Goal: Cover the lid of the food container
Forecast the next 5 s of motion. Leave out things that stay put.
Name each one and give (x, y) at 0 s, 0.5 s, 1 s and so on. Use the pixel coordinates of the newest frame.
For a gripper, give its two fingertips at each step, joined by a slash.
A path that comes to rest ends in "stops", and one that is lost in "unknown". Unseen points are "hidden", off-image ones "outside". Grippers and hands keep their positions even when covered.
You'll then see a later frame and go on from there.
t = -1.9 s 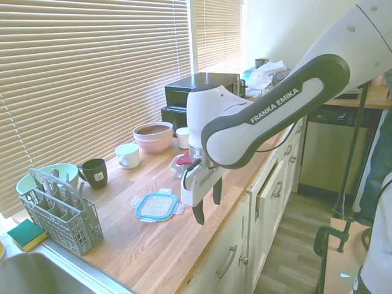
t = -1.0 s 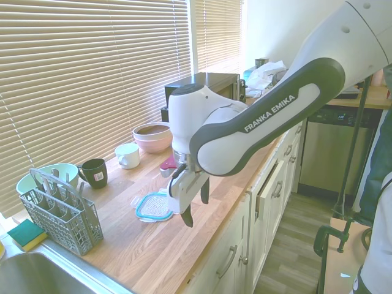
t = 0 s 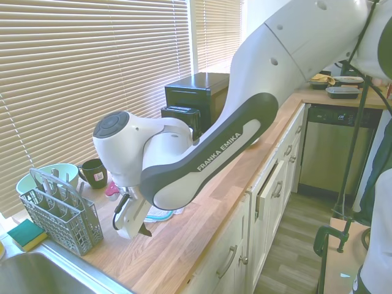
clear lid with blue rim: (157, 206) (157, 206) (157, 206) (157, 206) (158, 205) (158, 204) (161, 202) (163, 201) (166, 201) (170, 201) (172, 197)
robot gripper: (151, 236)/(167, 207) (145, 231)/(161, 204) (144, 227)/(159, 201) (143, 223)/(158, 198) (144, 222)/(159, 197) (146, 221)/(159, 197) (150, 218)/(162, 195) (154, 215)/(162, 197) (155, 212)/(161, 200) (155, 210)/(159, 204) (156, 198)/(159, 194)

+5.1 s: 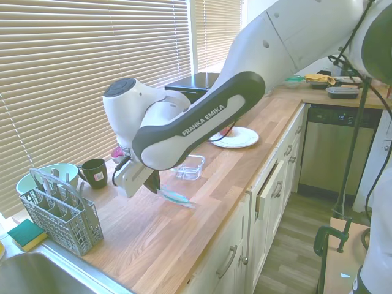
clear lid with blue rim: (173, 196) (166, 191) (164, 181) (169, 172) (172, 166) (174, 161) (177, 158) (181, 156) (185, 154) (187, 154) (188, 154)
robot gripper: (156, 194)/(159, 190) (160, 179)/(163, 175) (160, 165)/(163, 162) (164, 156)/(167, 153) (167, 150)/(170, 147) (170, 144)/(173, 143) (172, 142)/(175, 140) (177, 140)/(179, 138) (183, 136)/(185, 134) (186, 136)/(188, 134) (188, 136)/(190, 134)

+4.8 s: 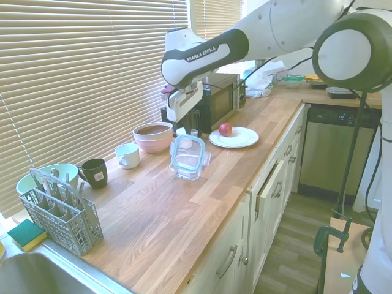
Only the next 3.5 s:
clear lid with blue rim: (189, 153) (187, 155) (187, 157) (187, 160) (185, 161) (183, 162) (181, 164) (181, 165)
robot gripper: (188, 135)/(190, 133) (188, 137)/(190, 135) (191, 142)/(193, 140) (192, 148)/(194, 146) (190, 150)/(191, 149) (187, 152)/(189, 150) (186, 154)/(188, 152) (188, 155)/(192, 150)

